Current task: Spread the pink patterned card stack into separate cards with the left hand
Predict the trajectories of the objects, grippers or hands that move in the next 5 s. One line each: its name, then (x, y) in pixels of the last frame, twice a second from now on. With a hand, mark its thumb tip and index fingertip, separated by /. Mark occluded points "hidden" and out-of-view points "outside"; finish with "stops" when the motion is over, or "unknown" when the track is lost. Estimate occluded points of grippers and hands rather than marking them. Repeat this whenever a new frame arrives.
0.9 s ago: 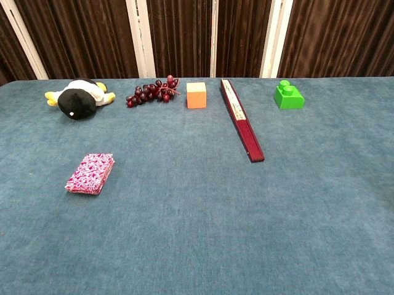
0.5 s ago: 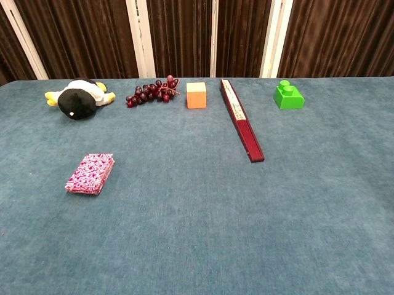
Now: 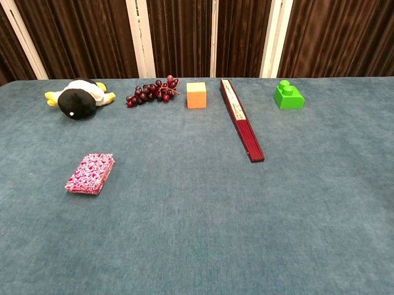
pink patterned card stack: (90, 173) (90, 173) (90, 173) (90, 174) (93, 168) (83, 181) (80, 227) (81, 237) stops
left robot hand: outside outside (57, 192)/(84, 144) (77, 195)/(98, 152) (90, 189)/(106, 150) (74, 206)/(101, 159) (59, 253)/(108, 181) (58, 218)/(97, 151) (73, 191)/(95, 142) (86, 193)/(104, 152) (89, 195)/(104, 157)

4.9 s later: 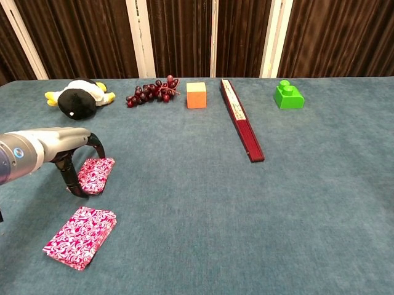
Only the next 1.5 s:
pink patterned card stack: (91, 176) (98, 170) (47, 176) (10, 213)
left robot hand: (87, 196)/(103, 159) (95, 190)/(109, 152) (35, 198)/(61, 155) (0, 224)/(23, 161)

